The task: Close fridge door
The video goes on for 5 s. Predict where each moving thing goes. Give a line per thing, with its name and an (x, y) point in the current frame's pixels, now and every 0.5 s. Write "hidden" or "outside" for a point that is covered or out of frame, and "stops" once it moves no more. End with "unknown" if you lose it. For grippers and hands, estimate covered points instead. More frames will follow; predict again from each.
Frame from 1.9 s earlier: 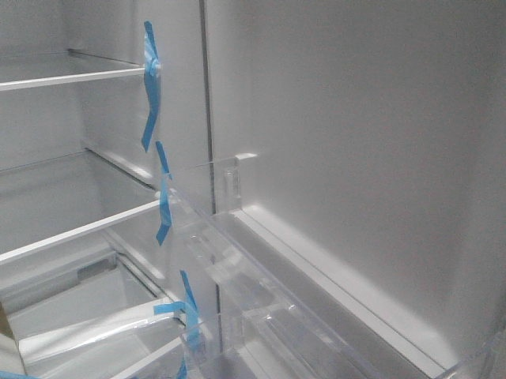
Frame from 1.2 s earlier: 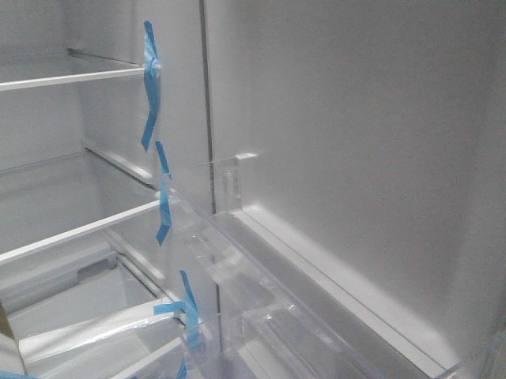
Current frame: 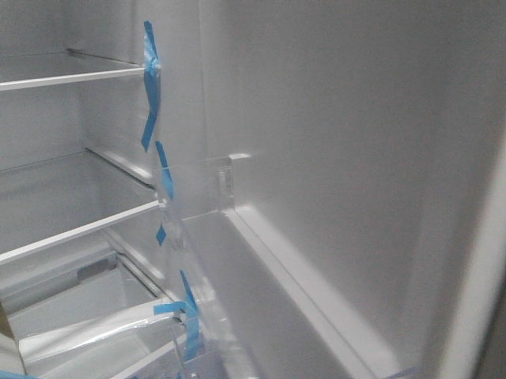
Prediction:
dark gray fridge door: (343, 193) (318, 196) (250, 191) (208, 190) (196, 189) stops

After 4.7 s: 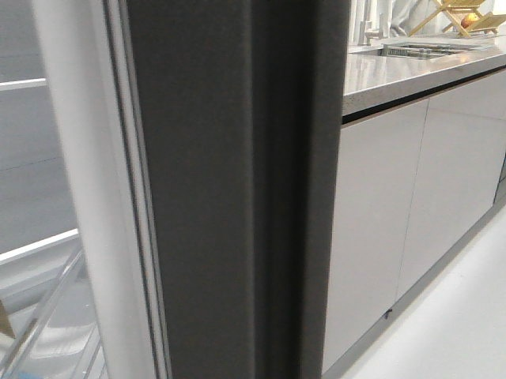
dark gray fridge door: (196, 189) (196, 189) (163, 188) (137, 189) (132, 189) stops

